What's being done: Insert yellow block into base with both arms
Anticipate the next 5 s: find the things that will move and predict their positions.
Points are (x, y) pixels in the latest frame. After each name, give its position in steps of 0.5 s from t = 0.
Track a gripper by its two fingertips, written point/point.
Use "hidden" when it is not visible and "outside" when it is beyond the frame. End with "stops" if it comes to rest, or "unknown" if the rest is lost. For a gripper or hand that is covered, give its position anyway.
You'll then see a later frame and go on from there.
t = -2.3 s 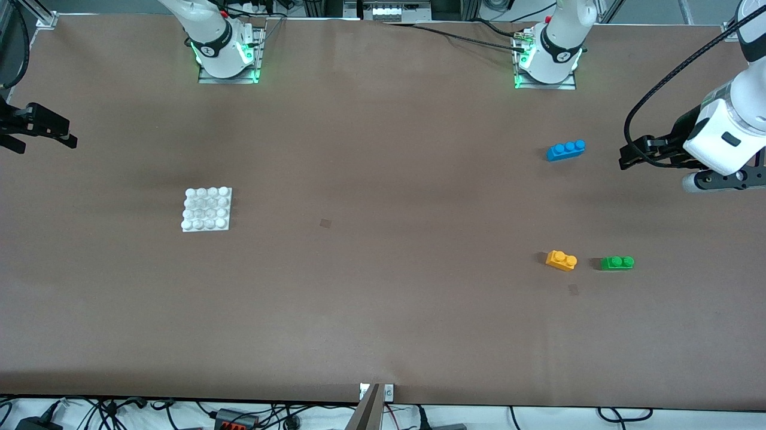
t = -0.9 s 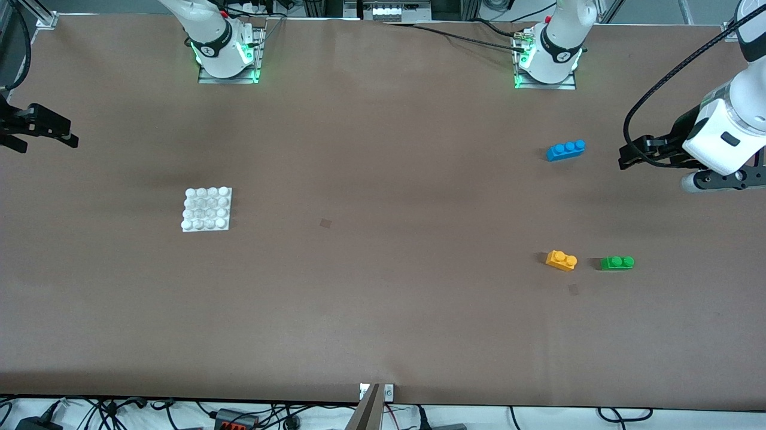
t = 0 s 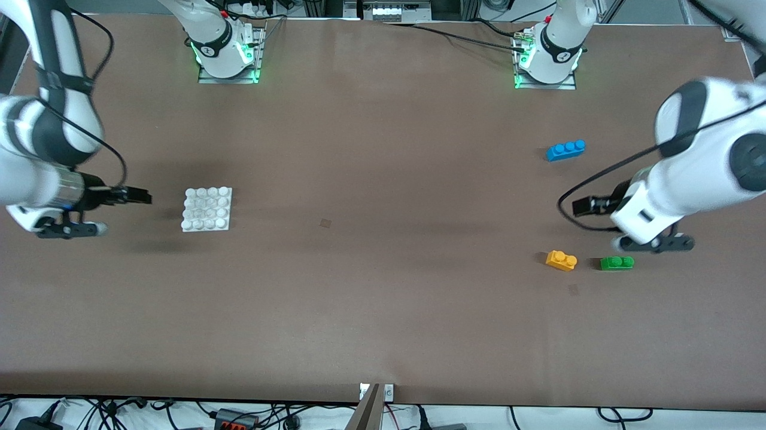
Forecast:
white studded base: (207, 209) (207, 209) (207, 209) (207, 209) (207, 209) (239, 206) (283, 202) (338, 206) (377, 208) (396, 205) (397, 204)
yellow block: (561, 260) (561, 260) (561, 260) (561, 260) (561, 260) (561, 260) (561, 260) (560, 261) (554, 259) (532, 249) (505, 241)
robot's left gripper: (576, 213)/(617, 213) (564, 250)/(600, 260) (557, 260)/(590, 269) (552, 260)/(584, 270) (548, 259)/(579, 270) (550, 259)/(581, 270) (548, 255)/(578, 267) (548, 256)/(576, 266) (547, 257)/(568, 265) (523, 246)/(545, 251) (492, 237)/(515, 239)
robot's right gripper: (113, 201)/(147, 199) (162, 207)/(192, 206) (177, 211)/(206, 210) (181, 213)/(205, 212) (183, 214)/(201, 213) (195, 213)/(214, 212) (261, 206)/(280, 205) (316, 209)/(335, 211) (354, 210)/(373, 211) (374, 206)/(392, 207) (335, 204)/(368, 207)

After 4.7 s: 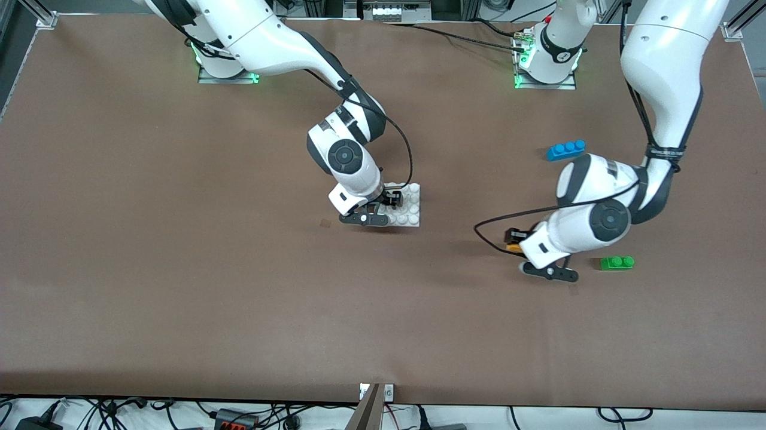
yellow block: (519, 245) (499, 240) hidden hidden hidden (400, 193) stops
robot's left gripper: (509, 242)/(532, 246) (485, 235)/(509, 236) (429, 215)/(452, 214) (398, 207)/(420, 205) (387, 199)/(409, 198) (382, 193)/(404, 193) (385, 194)/(407, 195) (388, 195)/(410, 196) (390, 196)/(423, 197) (441, 225)/(476, 222) (513, 245)/(551, 245)
robot's right gripper: (368, 205)/(392, 207) (301, 206)/(336, 209) (148, 192)/(190, 189) (73, 146)/(120, 143) (29, 128)/(78, 129) (27, 148)/(73, 151) (34, 133)/(79, 135) (36, 133)/(82, 134) (40, 133)/(87, 134) stops

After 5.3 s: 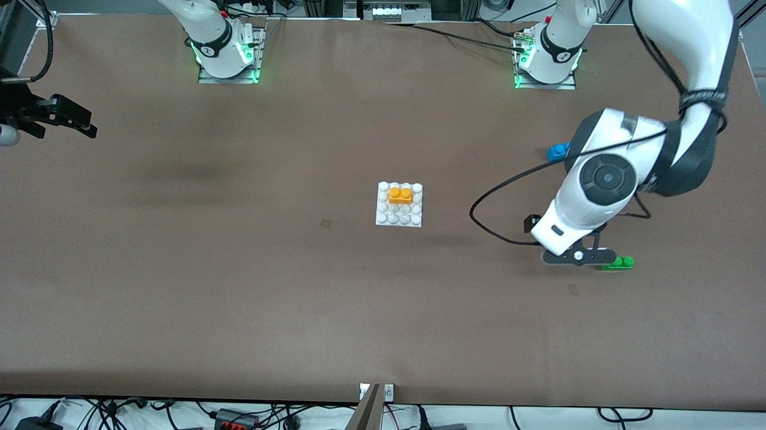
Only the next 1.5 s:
robot's left gripper: (536, 231)/(578, 230) (562, 202)/(607, 203) (636, 194)/(682, 190) (626, 186)/(672, 180)

